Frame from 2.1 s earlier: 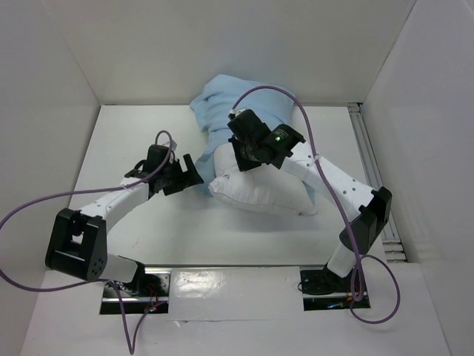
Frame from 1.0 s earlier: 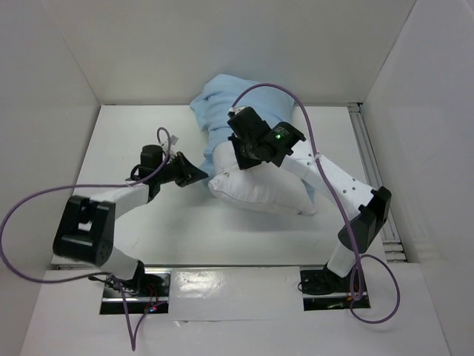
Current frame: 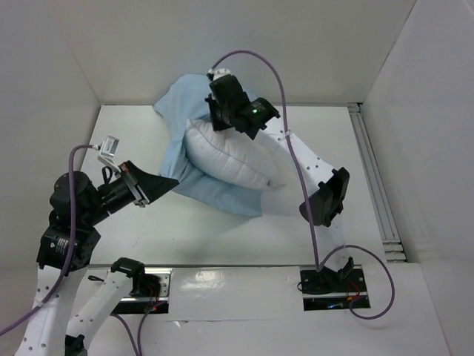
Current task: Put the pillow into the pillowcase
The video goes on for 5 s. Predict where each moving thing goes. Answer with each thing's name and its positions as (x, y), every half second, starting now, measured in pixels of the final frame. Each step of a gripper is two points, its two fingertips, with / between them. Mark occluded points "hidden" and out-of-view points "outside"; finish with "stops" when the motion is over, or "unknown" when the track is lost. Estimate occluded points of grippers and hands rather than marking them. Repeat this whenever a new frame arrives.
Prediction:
white pillow: (222, 139) (219, 149) (215, 159) (212, 166) (211, 158) (197, 170) (195, 172) (194, 172) (194, 172) (192, 169) (179, 160)
light blue pillowcase: (212, 146) (209, 153) (207, 159) (204, 164) (201, 161) (186, 175) (182, 178) (181, 178) (180, 178) (176, 177) (169, 167)
robot's left gripper: (178, 181)/(178, 181) (172, 186)/(176, 192) (182, 162)/(193, 164) (185, 156)/(208, 157) (206, 158)/(206, 158) (208, 142)/(226, 146) (222, 150)/(236, 154) (224, 147)/(224, 147) (232, 145)/(232, 145) (246, 143)/(246, 143) (257, 142)/(257, 142)
robot's right gripper: (216, 121)/(216, 121) (213, 158)/(213, 158) (230, 178)/(243, 175) (256, 204)/(277, 214) (259, 184)/(259, 184) (260, 165)/(272, 167) (264, 164)/(286, 167) (266, 171)/(286, 175) (254, 168)/(270, 175) (241, 163)/(242, 163) (228, 171)/(228, 171)

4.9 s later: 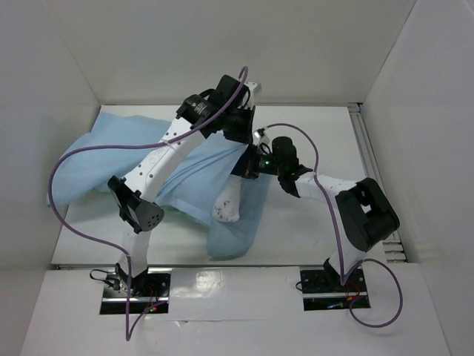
white pillow: (176, 163) (189, 146) (188, 148) (188, 147) (187, 147) (187, 147) (186, 145) (183, 141) (199, 133) stops
light blue pillowcase: (164, 171) (188, 152) (187, 151) (187, 152) (187, 152) (187, 152) (185, 151) (182, 147) (191, 143) (194, 145) (194, 145)
robot's left gripper: (253, 142)/(253, 142) (256, 137)/(256, 137) (251, 141)/(251, 141) (245, 146)/(267, 154) (248, 167)/(265, 182) (247, 166)/(261, 179) (238, 164)/(252, 175) (242, 156)/(242, 156) (231, 116)/(231, 116) (238, 123)/(238, 123) (233, 120)/(233, 120)
robot's right gripper: (224, 170)/(225, 170) (228, 160)/(229, 160) (229, 158)/(239, 164) (279, 171)/(300, 182) (305, 178)/(325, 193) (304, 183)/(325, 198) (302, 185)/(323, 199) (302, 185)/(323, 197) (251, 158)/(272, 161) (235, 153)/(255, 158) (240, 153)/(254, 158)

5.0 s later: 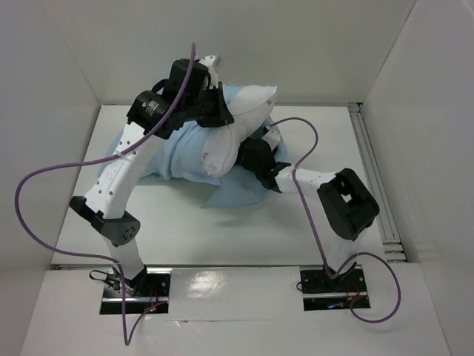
white pillow: (199, 133) (200, 131) (209, 135) (219, 139) (209, 139) (211, 144) (220, 140) (222, 138) (224, 136) (223, 134) (216, 136)
light blue pillowcase: (194, 145) (195, 143) (204, 148) (213, 153) (205, 145) (207, 144) (212, 138) (215, 136) (218, 133) (218, 131) (212, 135)
robot's left gripper: (233, 120)/(233, 120) (230, 115)/(230, 115) (233, 120)/(233, 120) (239, 130)/(239, 130) (234, 142)/(234, 142) (242, 168)/(242, 168) (252, 177)/(252, 177) (258, 175)/(258, 175) (258, 176)/(258, 176) (260, 168)/(260, 168) (254, 173)/(254, 173)
robot's right gripper: (238, 154)/(256, 160) (237, 146)/(242, 149) (257, 155)/(257, 155) (275, 170)/(275, 170) (285, 170)/(285, 170) (301, 160)/(301, 160) (297, 138)/(297, 138) (297, 137)/(297, 137) (301, 137)/(301, 137) (281, 129)/(281, 129) (275, 152)/(275, 152)

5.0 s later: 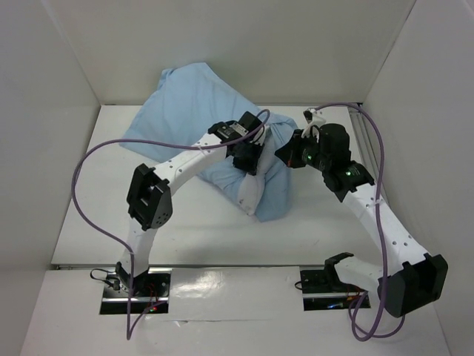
white pillow: (216, 136) (210, 144) (216, 150) (221, 154) (221, 154) (218, 155) (208, 158) (204, 159) (204, 159) (201, 156) (199, 155)
light blue pillowcase: (211, 135) (210, 146) (214, 150) (218, 154) (218, 154) (214, 155) (201, 159) (196, 160) (196, 160) (195, 159) (192, 158)
robot's left gripper: (253, 174)/(253, 174) (256, 179)/(256, 179) (255, 159)/(275, 163) (185, 135)/(208, 132) (200, 128)/(205, 127) (189, 144)/(189, 144) (193, 145)/(213, 146) (253, 163)/(276, 175) (258, 171)/(277, 184) (257, 161)/(257, 161) (245, 149)/(245, 149)
robot's right gripper: (276, 152)/(276, 152) (269, 155)/(272, 155) (295, 158)/(320, 167) (276, 165)/(300, 170) (248, 177)/(271, 181) (253, 174)/(273, 176) (258, 154)/(282, 157) (314, 164)/(334, 181) (319, 176)/(338, 194) (290, 177)/(303, 188) (265, 162)/(277, 172)

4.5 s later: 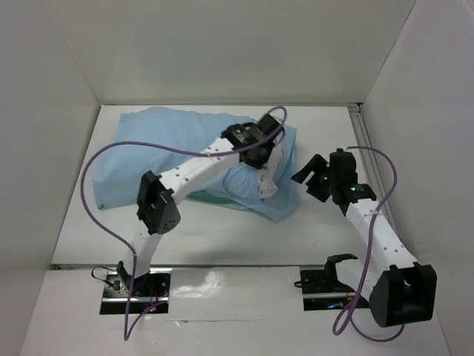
white pillow: (201, 156) (199, 155) (196, 153) (192, 152) (187, 153) (185, 153) (184, 154) stops
robot's left gripper: (258, 165)/(258, 165) (245, 148)/(245, 148) (246, 151)/(246, 151) (246, 152)/(246, 152) (251, 156)/(251, 156) (252, 162)/(252, 162) (251, 158)/(257, 157) (244, 155)/(252, 154) (246, 172)/(246, 172) (236, 161)/(236, 161) (223, 164)/(223, 164)
robot's right gripper: (293, 177)/(307, 189) (267, 162)/(279, 172) (262, 158)/(270, 163) (270, 161)/(270, 161) (254, 172)/(254, 172) (254, 175)/(254, 175) (249, 188)/(265, 185) (268, 171)/(275, 171) (263, 168)/(276, 170) (274, 167)/(274, 167) (264, 153)/(264, 153)

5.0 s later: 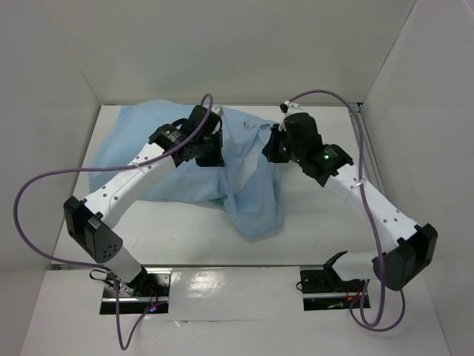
white pillow: (180, 154) (176, 155) (171, 156) stops
robot's right gripper: (263, 151)/(263, 151) (267, 158)/(274, 158) (267, 155)/(284, 157) (270, 171)/(276, 170) (259, 144)/(259, 144) (263, 171)/(270, 171) (247, 174)/(271, 173) (249, 183)/(265, 189) (261, 189)/(261, 189) (225, 178)/(225, 178) (246, 182)/(273, 179)

